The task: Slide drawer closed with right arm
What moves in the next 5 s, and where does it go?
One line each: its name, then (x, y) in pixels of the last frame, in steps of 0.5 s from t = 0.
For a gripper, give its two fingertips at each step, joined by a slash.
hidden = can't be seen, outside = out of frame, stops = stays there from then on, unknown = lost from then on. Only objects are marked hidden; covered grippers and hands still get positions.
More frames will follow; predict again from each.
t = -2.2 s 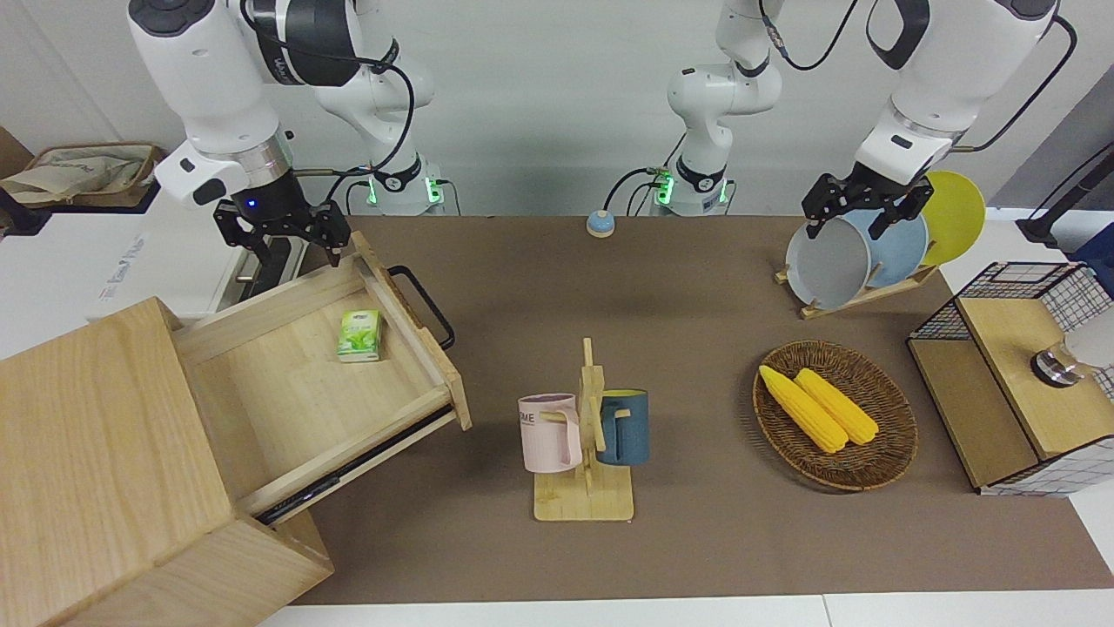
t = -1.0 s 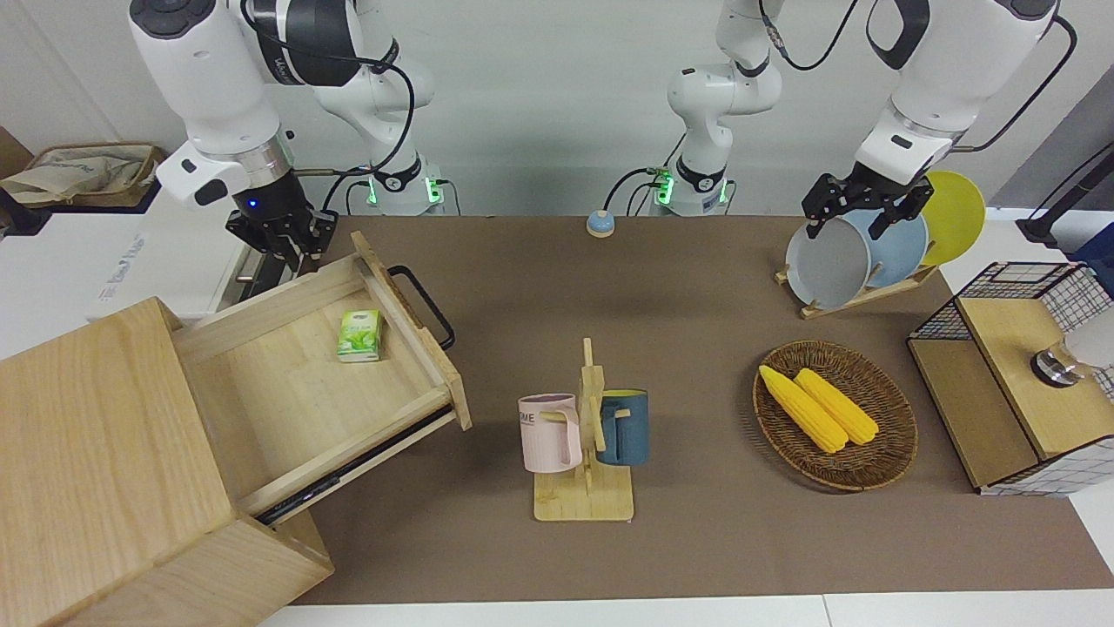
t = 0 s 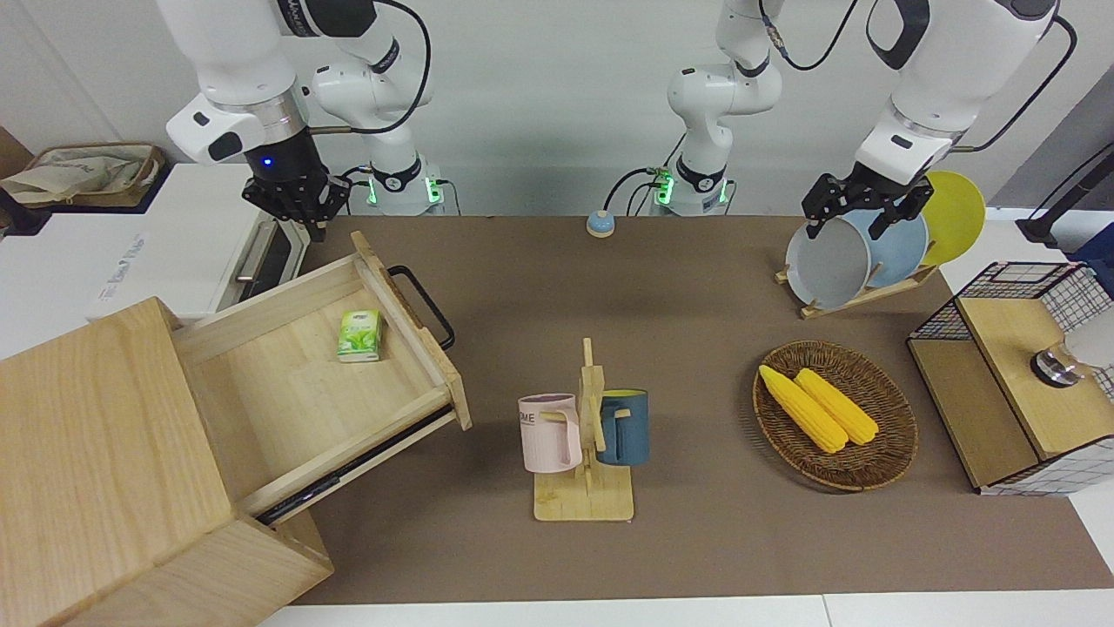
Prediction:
wooden drawer with black handle: (312, 376) (312, 376) (312, 376) (312, 376) (312, 376) (312, 376) (309, 378) (286, 390) (245, 411) (206, 431) (166, 452)
small green box: (360, 336) (360, 336) (360, 336) (360, 336) (360, 336) (360, 336) (357, 338) (334, 349) (292, 368) (252, 388) (209, 408)
robot's right gripper: (321, 236)/(321, 236) (397, 222)/(398, 223) (450, 213)/(450, 213) (478, 246)/(478, 246) (488, 284)/(489, 284) (480, 314)/(480, 314) (460, 331)/(460, 331) (433, 343)/(433, 343) (388, 354)/(389, 354) (348, 361)/(348, 361) (314, 369)/(314, 369)

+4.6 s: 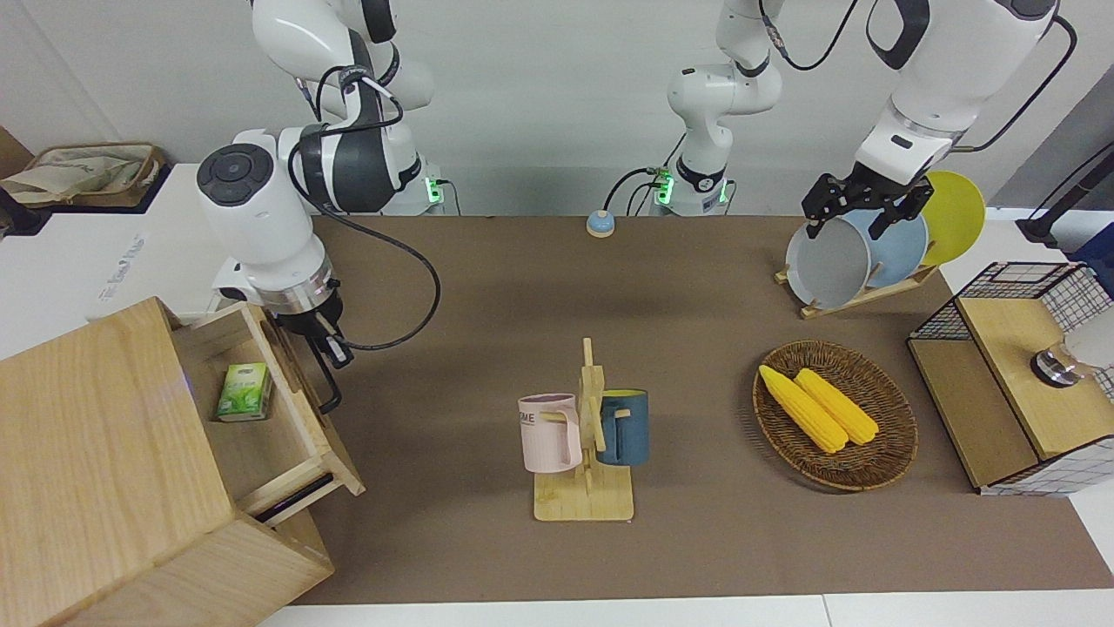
wooden drawer with black handle: (198, 435) (159, 455) (136, 468) stops
small green box: (244, 392) (204, 411) hidden hidden hidden hidden hidden hidden hidden hidden hidden
robot's right gripper: (343, 362)/(343, 362) (302, 372)/(302, 372) (286, 381)/(286, 382) (279, 381)/(279, 381) (279, 381)/(279, 381) (321, 378)/(322, 378) (373, 339)/(374, 340) (322, 295)/(322, 295) (310, 280)/(335, 279) (284, 270)/(347, 268) (293, 266)/(356, 262)

